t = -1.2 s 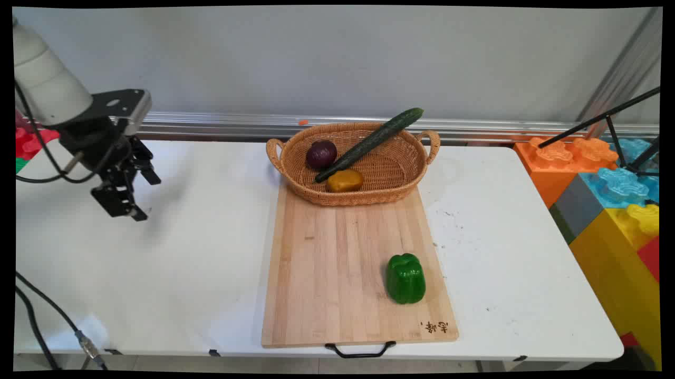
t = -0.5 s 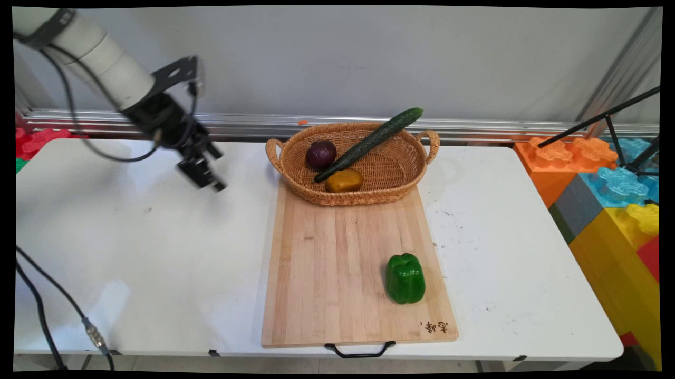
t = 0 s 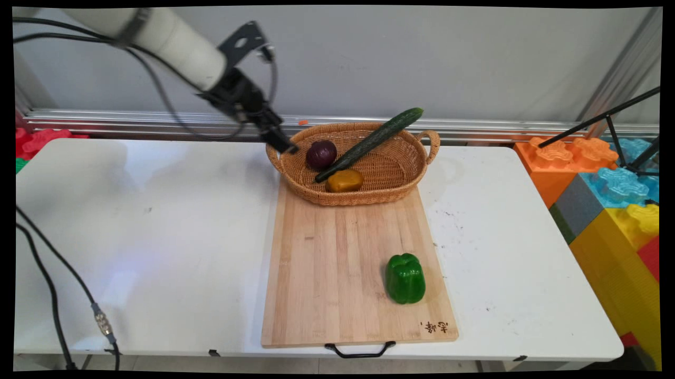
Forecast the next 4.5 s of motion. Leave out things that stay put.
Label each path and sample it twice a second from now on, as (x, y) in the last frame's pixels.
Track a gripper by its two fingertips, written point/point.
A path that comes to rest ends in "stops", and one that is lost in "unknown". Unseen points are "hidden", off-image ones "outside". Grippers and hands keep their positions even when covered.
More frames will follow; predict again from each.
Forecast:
green cucumber: (371, 142) (371, 142) (371, 142) (371, 141) (371, 140) (379, 136) (390, 131) (370, 158) (344, 196) (341, 219)
black robot gripper: (294, 151)/(280, 122) (349, 141)/(333, 119) (377, 144)/(359, 124) (385, 148)/(366, 132) (382, 144)/(369, 133) (388, 144)/(379, 132) (398, 144)/(391, 129) (376, 172)/(372, 154) (348, 209)/(348, 190) (344, 236)/(344, 213)

